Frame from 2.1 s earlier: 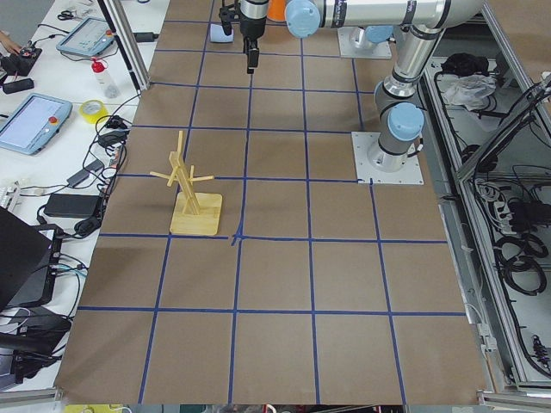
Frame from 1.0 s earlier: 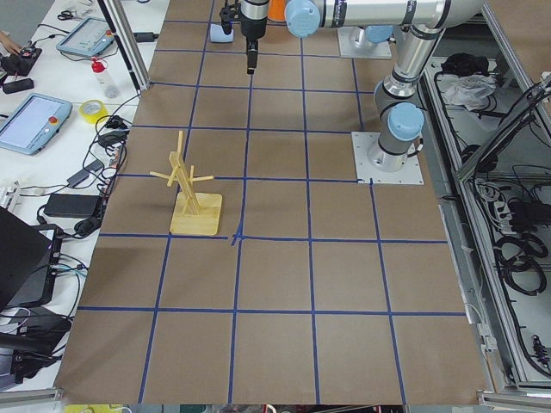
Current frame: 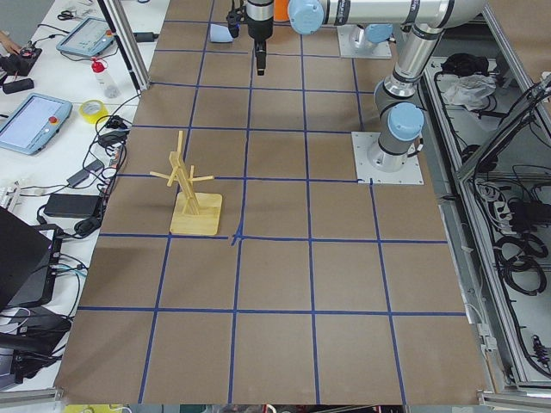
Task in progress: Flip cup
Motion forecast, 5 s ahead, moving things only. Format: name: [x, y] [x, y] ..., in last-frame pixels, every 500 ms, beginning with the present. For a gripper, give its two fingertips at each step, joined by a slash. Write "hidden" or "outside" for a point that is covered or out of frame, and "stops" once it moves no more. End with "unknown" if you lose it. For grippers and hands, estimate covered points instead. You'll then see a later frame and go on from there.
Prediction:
light blue cup: [221, 34] [221, 34] [221, 34] [221, 34] [221, 34] [221, 34] [221, 34] [220, 46] [218, 58] [223, 73] [238, 91]
robot's right gripper: outside outside [226, 10]/outside [219, 28]/[219, 16] [219, 36]/[219, 25] [220, 43]/[220, 32] [218, 45]/[218, 35] [212, 44]/[210, 34] [217, 67]/[209, 56] [233, 87]/[217, 79] [249, 102]/[232, 99]

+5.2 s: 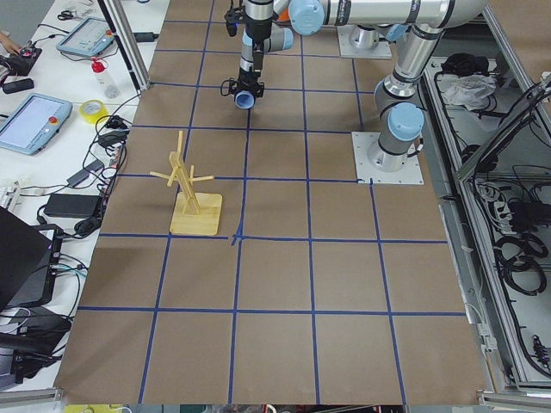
robot's left gripper: [257, 77]/[257, 60] [257, 77]/[257, 60] [257, 77]/[257, 60] [253, 78]/[252, 59] [250, 96]/[251, 73] [253, 109]/[253, 85] [251, 111]/[250, 88] [243, 110]/[241, 88] [248, 104]/[246, 83] [248, 94]/[247, 84] [243, 84]/[242, 83]
robot's right gripper: [255, 105]/[238, 103] [259, 109]/[243, 107] [260, 108]/[240, 106] [258, 99]/[238, 95] [254, 68]/[235, 64] [256, 28]/[243, 21] [258, 16]/[252, 6] [255, 7]/outside [254, 2]/outside outside outside

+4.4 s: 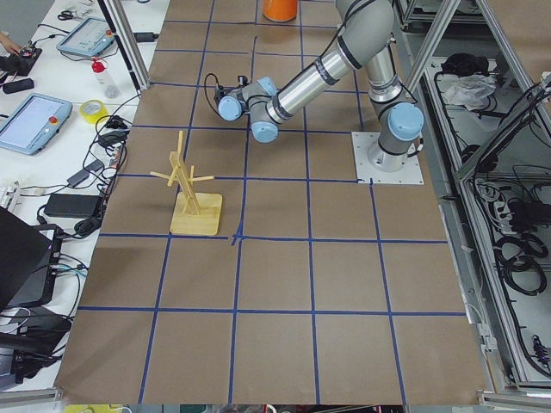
light blue cup: hidden hidden [225, 89] [215, 114] [207, 135] [207, 137] stops
robot's left gripper: [248, 97]/[247, 82] [245, 86]/[245, 85] [226, 81]/[225, 79] [208, 109]/[209, 108] [212, 128]/[212, 127] [214, 132]/[214, 132] [211, 130]/[216, 122] [217, 104]/[225, 90] [227, 84]/[236, 69] [238, 75]/[243, 58] [255, 74]/[258, 57]

